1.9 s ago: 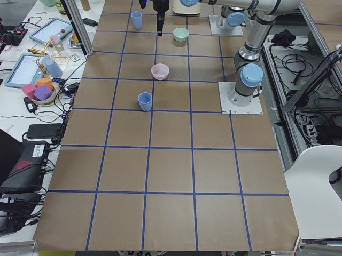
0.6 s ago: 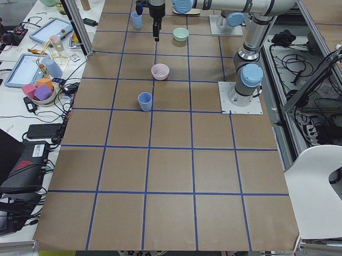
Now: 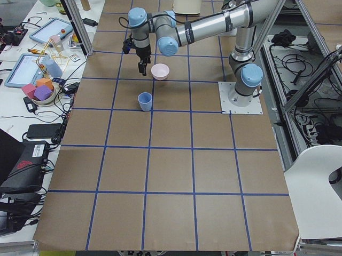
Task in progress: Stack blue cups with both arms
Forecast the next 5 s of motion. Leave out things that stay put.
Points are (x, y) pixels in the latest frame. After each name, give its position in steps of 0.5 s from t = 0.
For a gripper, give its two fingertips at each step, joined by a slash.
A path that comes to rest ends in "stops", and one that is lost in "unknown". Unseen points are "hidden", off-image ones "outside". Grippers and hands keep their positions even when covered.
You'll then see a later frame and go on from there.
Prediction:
blue cup: (145, 101) (145, 101) (145, 101) (147, 86) (148, 71) (155, 59) (162, 47) (166, 44) (168, 45) stops
robot's left gripper: (145, 75)/(149, 64) (145, 95)/(149, 85) (146, 100)/(149, 93) (145, 93)/(145, 92) (148, 69)/(148, 69) (157, 44)/(157, 44) (163, 37)/(163, 36) (167, 38)/(167, 38) (169, 42)/(169, 42) (170, 44)/(169, 42) (161, 38)/(160, 29)
robot's right gripper: outside outside outside outside outside outside outside outside (152, 0)/outside (144, 6)/outside (135, 8)/(135, 1)

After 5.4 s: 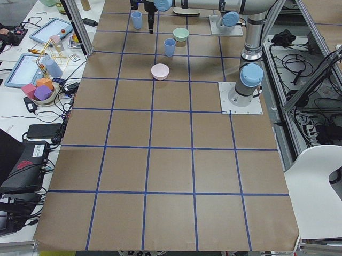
blue cup: (137, 20) (137, 20) (137, 20) (139, 18) (145, 13) (152, 11) (160, 18) (166, 25) (167, 29) (168, 33) (169, 36)
robot's left gripper: (151, 34)/(152, 24) (151, 29)/(154, 19) (159, 34)/(162, 23) (162, 35)/(164, 24) stops
robot's right gripper: (133, 11)/(133, 3) (136, 16)/(136, 8) (139, 18)/(139, 12) (140, 16)/(140, 16) (144, 9)/(144, 9) (156, 3)/(156, 2) (163, 15)/(163, 14) (167, 23)/(167, 23) (168, 30)/(168, 29) stops

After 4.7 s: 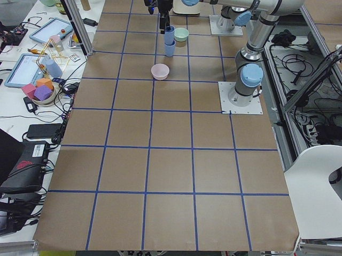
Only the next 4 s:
robot's right gripper: (169, 31)/(169, 30) (170, 32)/(170, 30) (165, 29)/(166, 22) (154, 10)/(154, 4) outside outside outside outside outside

